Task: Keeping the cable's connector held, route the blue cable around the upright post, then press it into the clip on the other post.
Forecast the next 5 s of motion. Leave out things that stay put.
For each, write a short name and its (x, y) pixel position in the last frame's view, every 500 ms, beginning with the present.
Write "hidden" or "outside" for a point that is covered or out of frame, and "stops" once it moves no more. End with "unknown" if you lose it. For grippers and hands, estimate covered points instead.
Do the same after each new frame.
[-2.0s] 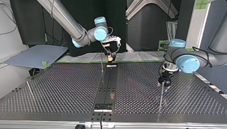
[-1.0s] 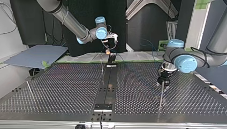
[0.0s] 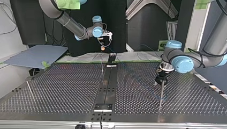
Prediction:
robot's left gripper: (159, 87) (159, 87) (159, 86) (159, 86) (159, 86) (158, 84) (155, 84) (155, 83) (155, 83) (155, 83) (157, 81)
robot's right gripper: (103, 47) (98, 47) (96, 47) (95, 45) (94, 47) (93, 46) (89, 46) (87, 48) (89, 45) (89, 42) (89, 42)

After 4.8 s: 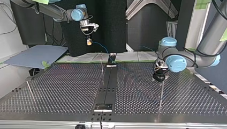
robot's left gripper: (157, 82) (157, 79) (161, 79) (165, 80) (166, 78) (163, 75) (166, 74) (172, 72) (177, 75) (173, 77) (164, 76)

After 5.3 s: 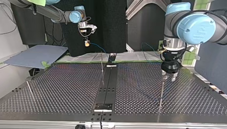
robot's left gripper: (169, 76) (172, 77) (174, 77) (165, 76) (148, 81) (130, 77) (131, 77) (136, 82) (137, 79) (138, 79) (137, 75)

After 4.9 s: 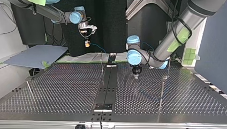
robot's left gripper: (137, 75) (136, 73) (132, 71) (124, 67) (118, 61) (113, 59) (108, 56) (106, 54) stops

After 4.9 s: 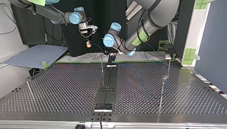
blue cable with connector: (139, 71) (139, 71) (139, 70) (139, 70) (139, 70) (138, 70) (138, 69) (137, 69) (136, 70) (135, 71) (134, 71)
robot's left gripper: (104, 55) (106, 54) (106, 56) (108, 58) (109, 58) (109, 59) (110, 58) (108, 60) (108, 62) (110, 64) (113, 65)
robot's right gripper: (89, 44) (88, 46) (88, 49) (88, 51) (85, 53) (83, 55) (82, 55) (82, 55) (80, 58) (79, 61) (77, 63)

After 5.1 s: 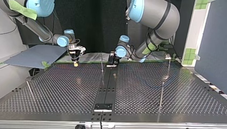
robot's left gripper: (114, 65) (113, 67) (113, 65) (113, 60) (109, 54) (104, 53) (104, 53) (107, 52) (108, 53) (112, 52) (116, 47)

